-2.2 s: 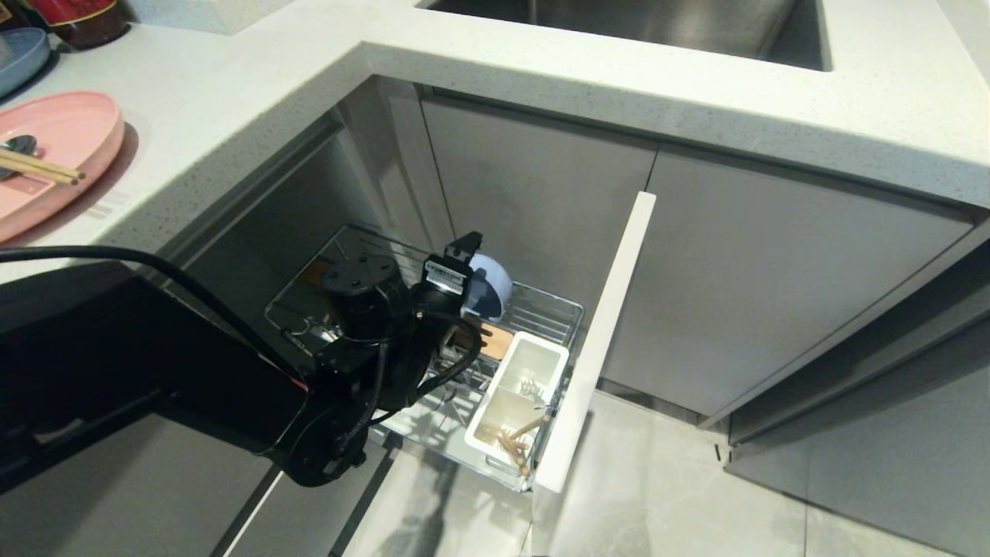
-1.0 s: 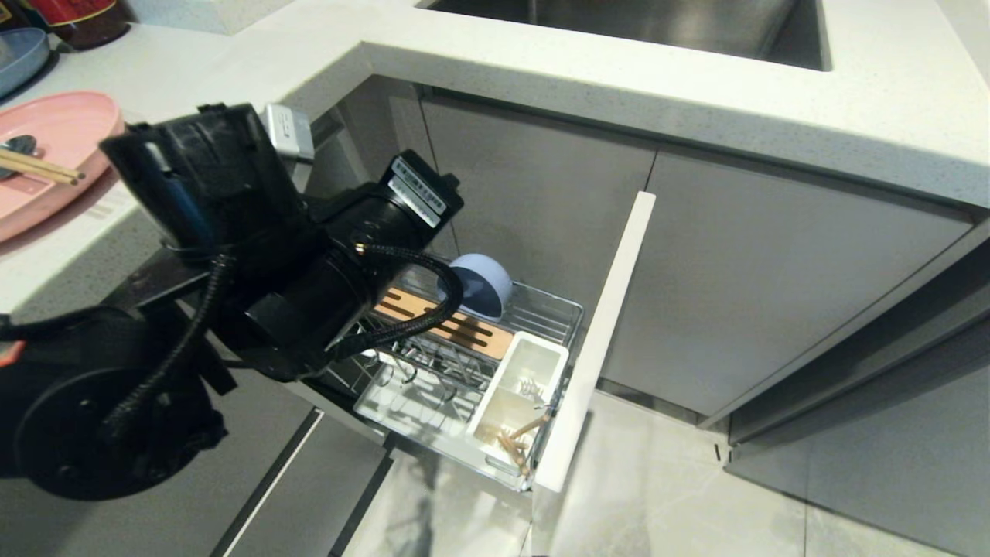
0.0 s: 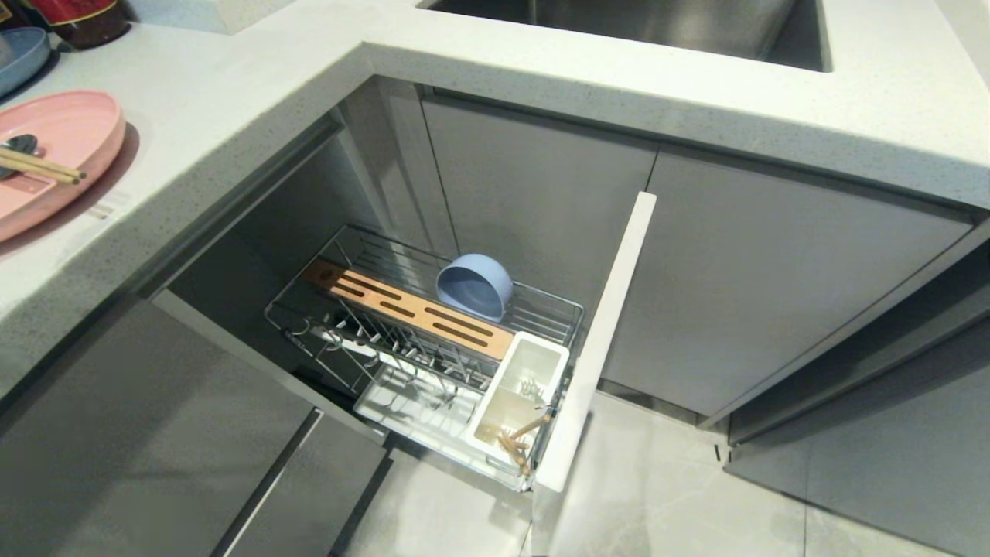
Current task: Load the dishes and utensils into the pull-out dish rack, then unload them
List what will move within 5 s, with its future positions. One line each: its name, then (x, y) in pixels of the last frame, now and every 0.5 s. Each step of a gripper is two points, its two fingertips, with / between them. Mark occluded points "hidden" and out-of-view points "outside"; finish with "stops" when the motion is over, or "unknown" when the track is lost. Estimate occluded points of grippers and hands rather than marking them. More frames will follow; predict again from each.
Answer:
wooden chopstick: (19, 166) (19, 166) (19, 166) (19, 166) (19, 166) (19, 166) (16, 166) (11, 166) (7, 166) (43, 188) (108, 227)
robot's left gripper: outside outside outside outside outside outside/(37, 142) outside/(76, 145) outside/(57, 159) (19, 180)/(25, 177) outside outside

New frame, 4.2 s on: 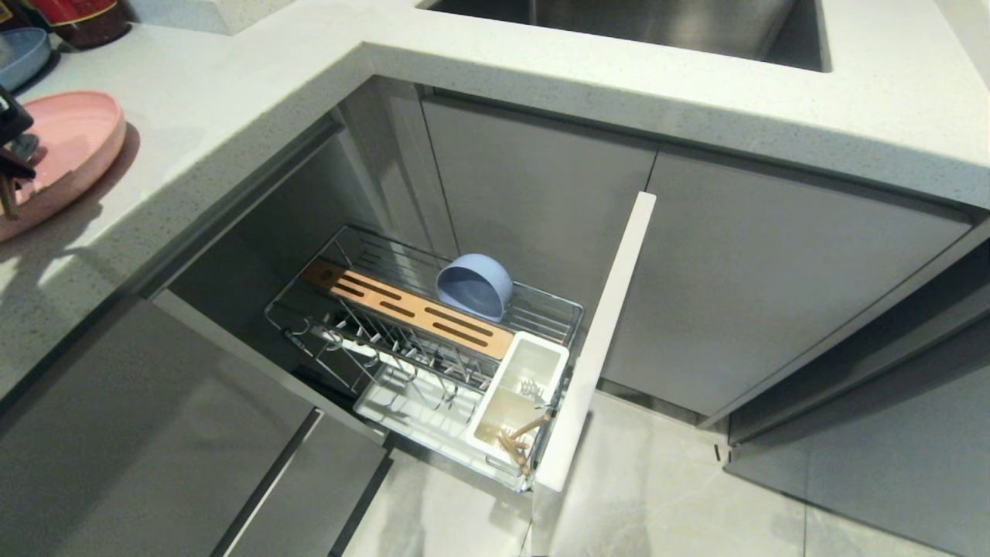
wooden chopstick: (5, 166) (69, 204) (134, 242) (198, 285) (259, 349) (321, 414) (387, 442) (404, 454) (422, 448) (440, 440) (457, 435)
robot's left gripper: (17, 179)/(22, 176) outside (19, 70)/(23, 64) (254, 325)/(259, 322) (275, 442)/(280, 443) (325, 441)/(328, 444) (375, 468)/(378, 471) (392, 479)/(394, 482) (385, 463)/(387, 467) (429, 457)/(431, 460) (445, 452)/(447, 455)

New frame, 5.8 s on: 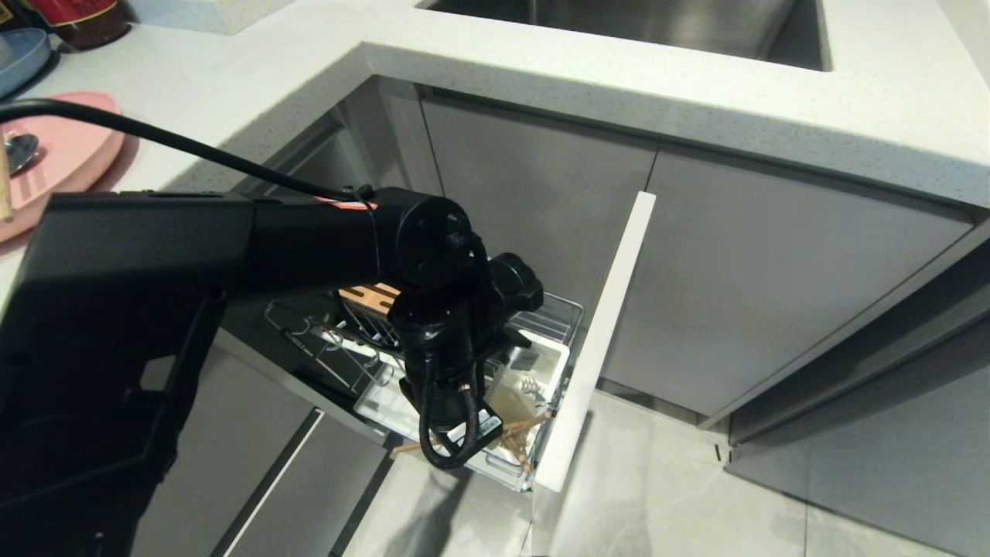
robot's left gripper: (455, 452)/(457, 455) (453, 445)/(463, 458) (440, 424)/(475, 471) (426, 397)/(455, 424) (423, 281)/(425, 281) outside outside outside outside outside/(30, 159) outside/(66, 161)

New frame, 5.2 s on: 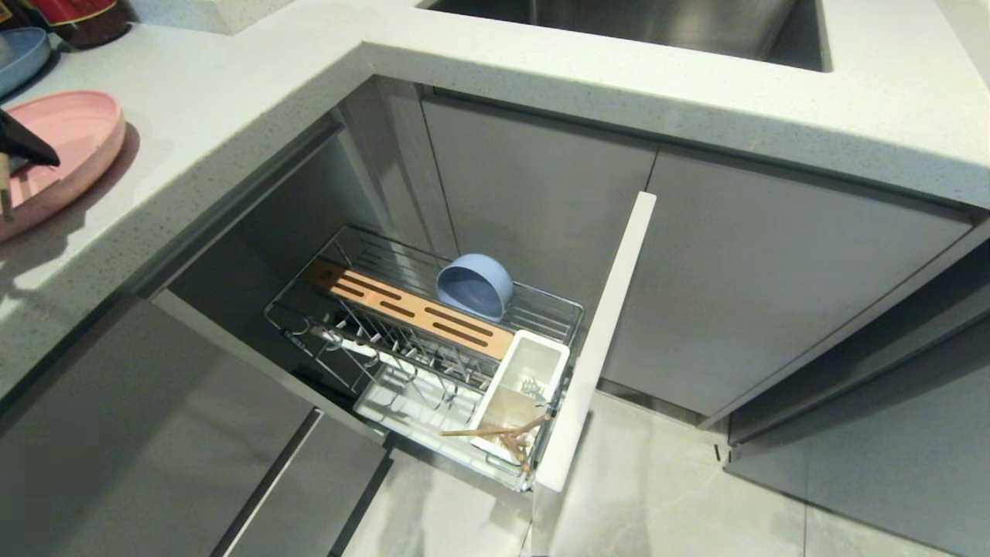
wooden chopstick: (2, 167) (2, 167) hidden hidden hidden (178, 209) (219, 337) (281, 392) (357, 410) (413, 430) (450, 433)
robot's left gripper: outside/(57, 165) outside/(71, 174) outside/(38, 187) outside outside (98, 124)/(102, 119) (235, 396)/(240, 396) (241, 417)/(243, 421) (329, 434)/(332, 438) (377, 456)/(380, 460) (425, 454)/(428, 457)

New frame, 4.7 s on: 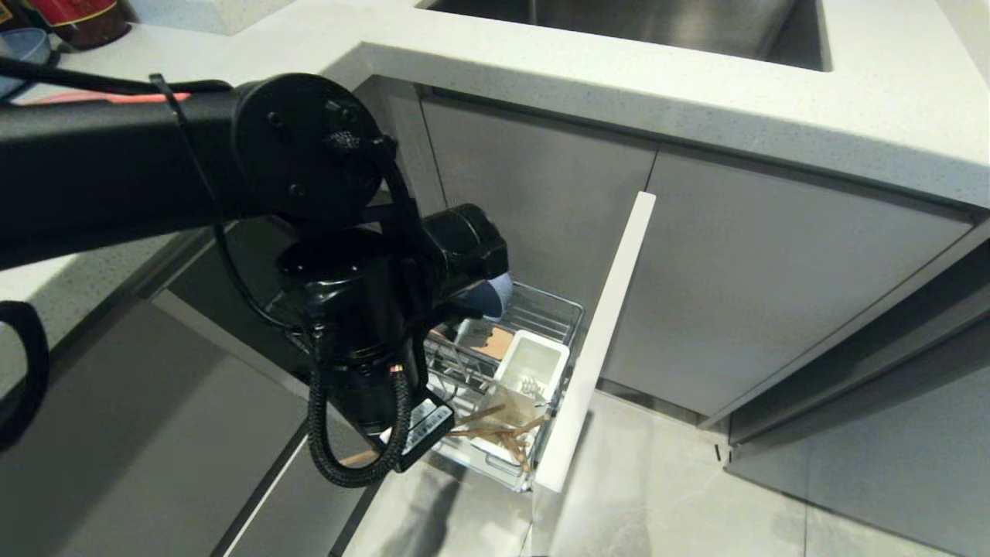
wooden chopstick: (425, 435) (459, 433) (479, 434) (494, 436) (498, 438) hidden hidden (492, 430) stops
robot's left gripper: (396, 457)/(399, 460) (439, 451)/(442, 454) (458, 454)/(461, 457) (471, 456)/(474, 458) (461, 450)/(490, 473) (449, 437)/(504, 480) (445, 425)/(516, 477) (443, 409)/(484, 434) (504, 344)/(506, 344) (556, 331)/(558, 331) (580, 349)/(581, 349)

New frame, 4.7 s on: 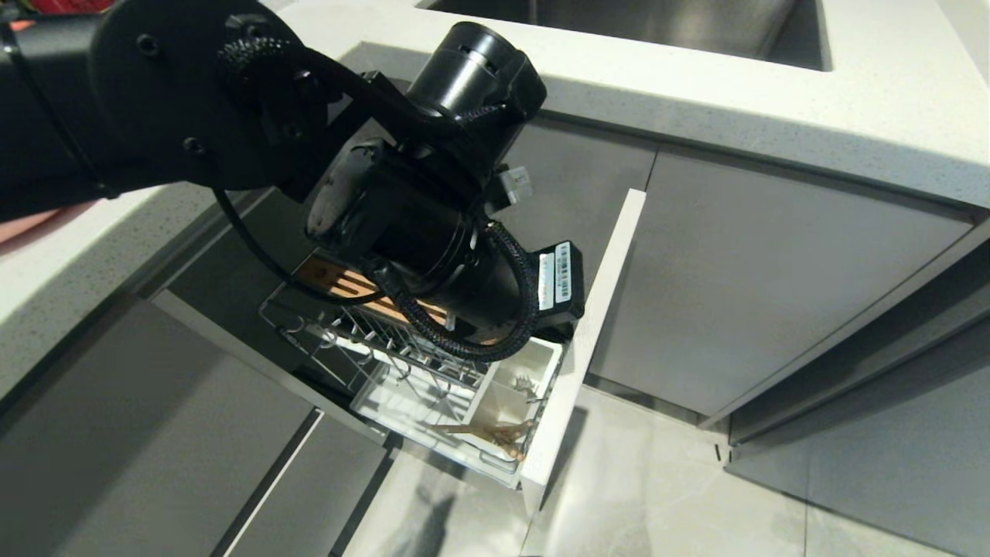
robot's left gripper: (569, 341)/(571, 340) (583, 353)/(584, 353) (586, 356)/(588, 356) (556, 337)/(558, 337) (509, 298)/(510, 298) (298, 109)/(300, 108) outside outside outside outside outside

